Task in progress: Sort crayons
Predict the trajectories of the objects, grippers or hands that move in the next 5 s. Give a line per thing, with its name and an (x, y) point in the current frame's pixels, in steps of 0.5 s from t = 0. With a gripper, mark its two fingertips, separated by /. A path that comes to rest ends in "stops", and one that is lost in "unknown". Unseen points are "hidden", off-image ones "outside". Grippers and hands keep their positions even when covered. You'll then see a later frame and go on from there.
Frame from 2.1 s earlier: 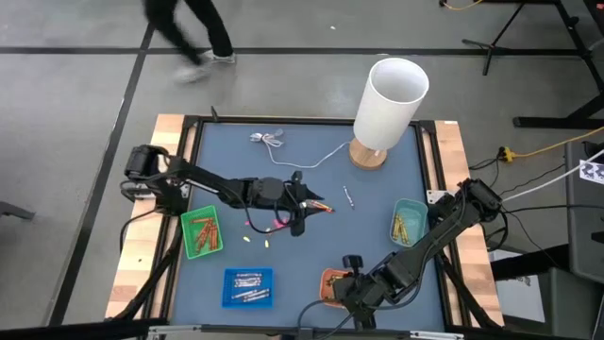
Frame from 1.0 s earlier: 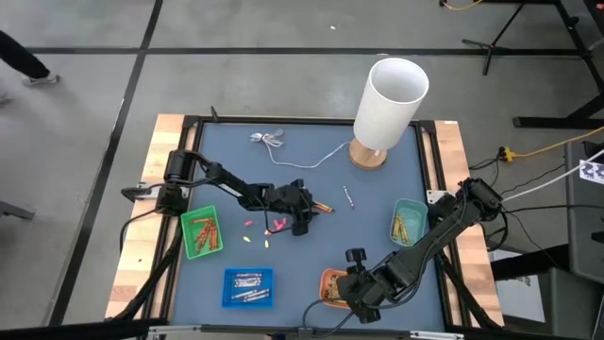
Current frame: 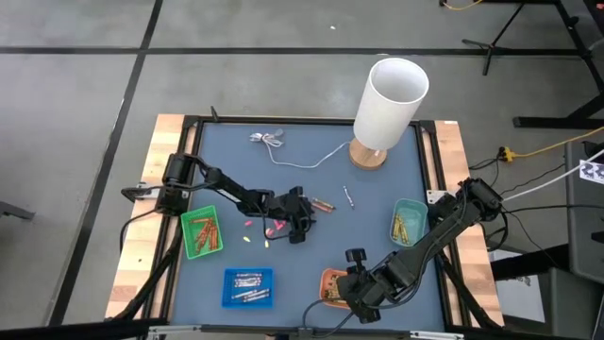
orange crayon: (321, 207) (321, 208) (321, 208) (321, 209) (321, 209) (313, 211) (268, 220) (221, 226) (206, 228) hidden hidden
robot's left gripper: (316, 215)/(316, 223) (319, 205)/(320, 213) (314, 206)/(315, 214) (314, 211)/(314, 214) (316, 212)/(316, 212) (311, 212)/(311, 213) (262, 219)/(262, 220) (201, 230)/(201, 230) (190, 227)/(191, 227) (194, 219)/(198, 224) (210, 207)/(214, 211)
robot's right gripper: (348, 292)/(346, 282) (348, 292)/(346, 282) (348, 292)/(346, 282) (348, 292)/(346, 282) (344, 287)/(343, 278) (344, 287)/(343, 277) (344, 287)/(343, 277) (344, 286)/(342, 277) (343, 285)/(342, 276) (337, 273)/(336, 264) (332, 230)/(332, 222)

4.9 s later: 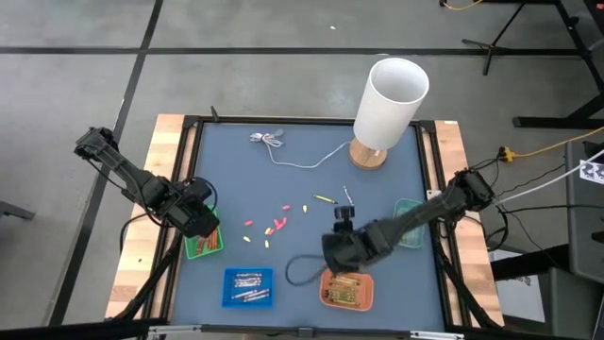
yellow-green crayon: (325, 198) hidden hidden hidden (324, 200) hidden hidden hidden (339, 290) stops
white crayon: (348, 196) (348, 196) (348, 196) (348, 196) (346, 196) (342, 198) (338, 199) (332, 201) (327, 203) (320, 205) (315, 208)
robot's left gripper: (207, 210)/(211, 214) (220, 206)/(223, 211) (220, 205)/(223, 210) (220, 206)/(224, 210) (223, 204)/(226, 208) (235, 211)/(238, 217) (255, 226)/(257, 232) (257, 229)/(259, 235) stops
robot's right gripper: (334, 239)/(333, 231) (329, 205)/(330, 197) (323, 200)/(324, 193) (324, 203)/(326, 197) (323, 200)/(323, 199) (321, 204)/(322, 204) (316, 232)/(316, 231) (325, 281)/(325, 280) (337, 288)/(337, 286) (343, 286)/(342, 283) (336, 279)/(336, 270)

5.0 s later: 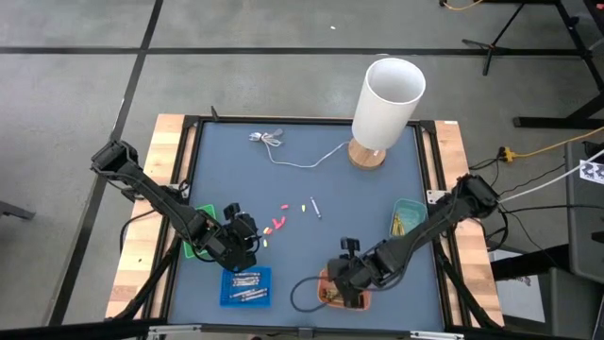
white crayon: (315, 208) (311, 210) hidden hidden hidden hidden hidden hidden hidden (271, 246) (269, 247)
robot's left gripper: (260, 231)/(262, 237) (260, 231)/(262, 237) (260, 231)/(262, 237) (262, 232)/(264, 238) (262, 232)/(264, 238) (262, 232)/(264, 238) (262, 232)/(264, 238) (263, 232)/(264, 238) (268, 235)/(268, 241) (267, 238)/(267, 245) (269, 240)/(269, 247)
robot's right gripper: (337, 280)/(337, 271) (317, 246)/(319, 238) (306, 219)/(310, 213) (306, 209)/(310, 204) (307, 213)/(311, 208) (310, 218)/(314, 212) (312, 216)/(312, 215) (296, 227)/(296, 227) (278, 242)/(278, 242) (274, 246)/(274, 246) (273, 243)/(273, 243)

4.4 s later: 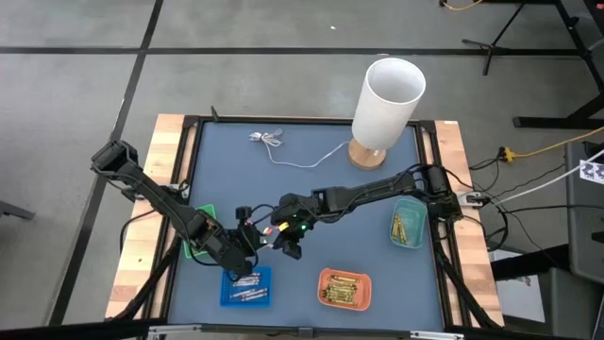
white crayon: (271, 246) (269, 247) (268, 248) (267, 249) (267, 249) (267, 249) (260, 259) (244, 283) (241, 290) stops
robot's left gripper: (267, 237)/(267, 244) (269, 240)/(269, 247) (267, 246)/(267, 252) (267, 246)/(267, 253) (267, 246)/(267, 252) (267, 249)/(267, 249) (263, 259)/(263, 260) (248, 283)/(248, 284) (240, 285)/(239, 289) (256, 264)/(256, 269) (281, 222)/(281, 222)
robot's right gripper: (274, 246)/(274, 245) (273, 243)/(273, 243) (274, 246)/(274, 245) (274, 249)/(274, 249) (274, 250)/(274, 250) (273, 249)/(273, 248) (280, 253)/(280, 247) (292, 256)/(292, 251) (293, 260)/(293, 254) (293, 258)/(293, 252) (315, 231)/(314, 223)

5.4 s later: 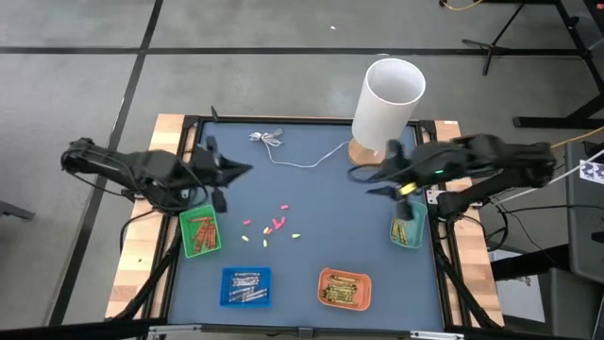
robot's left gripper: (255, 167)/(255, 167) (231, 161)/(231, 161) (240, 173)/(240, 173) (245, 185)/(245, 185) (242, 188)/(242, 188) (241, 187)/(241, 187) (242, 184)/(242, 184) stops
robot's right gripper: (364, 193)/(364, 185) (391, 178)/(391, 170) (382, 191)/(382, 183) (382, 197)/(382, 190) (380, 199)/(381, 192) (380, 205)/(379, 198) (380, 208)/(379, 201) (380, 208)/(379, 201) (380, 209)/(379, 201) (381, 208)/(380, 201) (380, 200)/(379, 193)

